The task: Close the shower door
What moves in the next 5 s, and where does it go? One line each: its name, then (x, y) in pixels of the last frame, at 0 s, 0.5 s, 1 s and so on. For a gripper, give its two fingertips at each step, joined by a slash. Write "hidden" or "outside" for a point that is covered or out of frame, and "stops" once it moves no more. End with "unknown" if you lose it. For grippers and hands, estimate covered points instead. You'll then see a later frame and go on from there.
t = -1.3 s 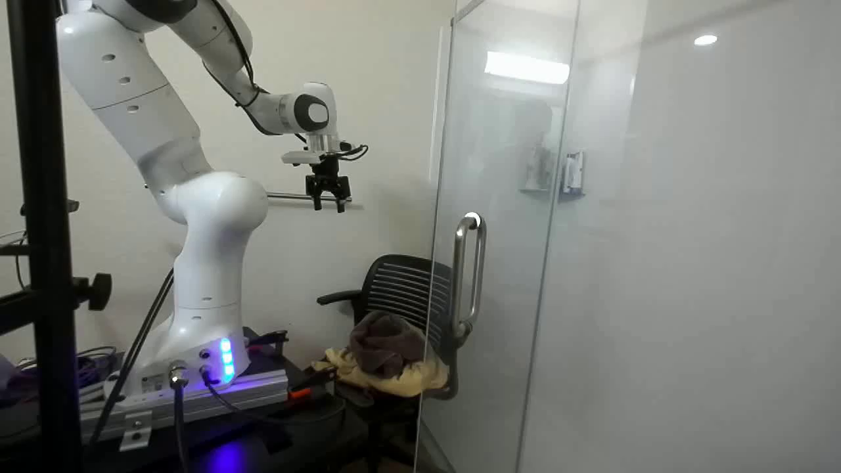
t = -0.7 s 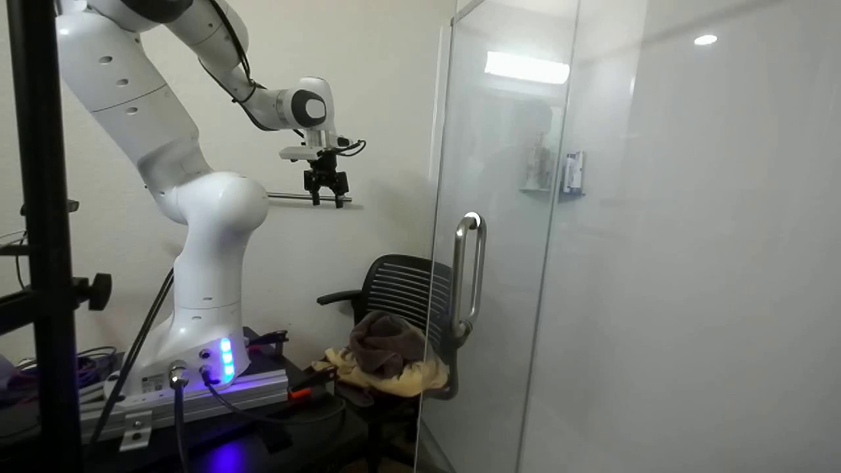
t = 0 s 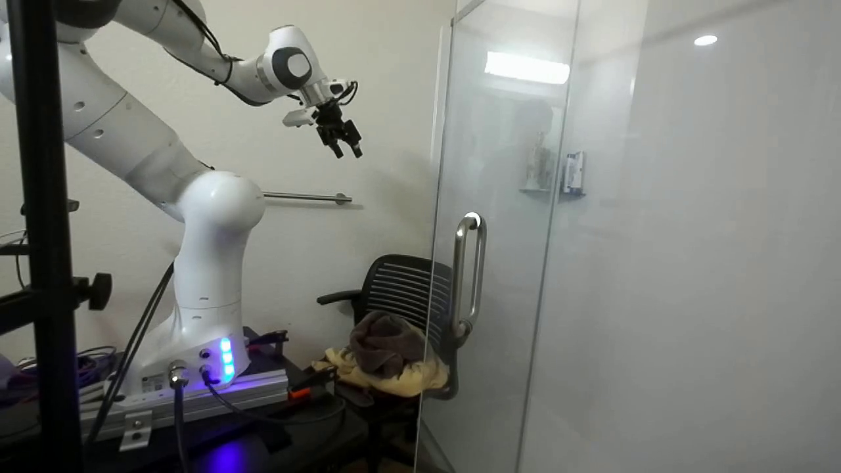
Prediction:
gripper: (359, 156)/(341, 157) (372, 88)/(358, 93) (380, 62)/(368, 70) (391, 11)/(384, 18) outside outside outside outside outside outside outside

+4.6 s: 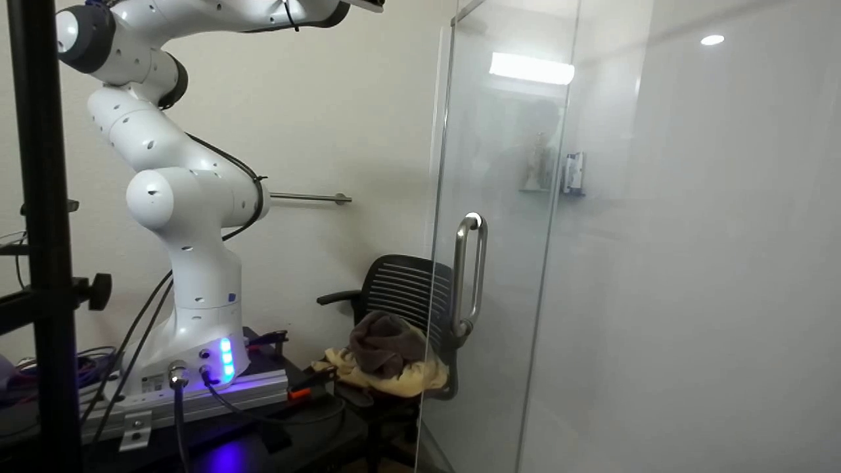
glass shower door: (639, 236) (641, 236) (648, 236) (653, 236) (656, 236) (660, 236) (665, 236) (669, 236) (675, 236) (681, 236) (686, 236)
gripper: outside outside (478, 37)/(487, 33) (481, 38)/(493, 29) (484, 51)/(503, 36) (511, 58)/(533, 42) (502, 79)/(523, 64) (501, 96)/(520, 83) (503, 96)/(523, 85) (519, 111)/(536, 97) (511, 134)/(528, 121)

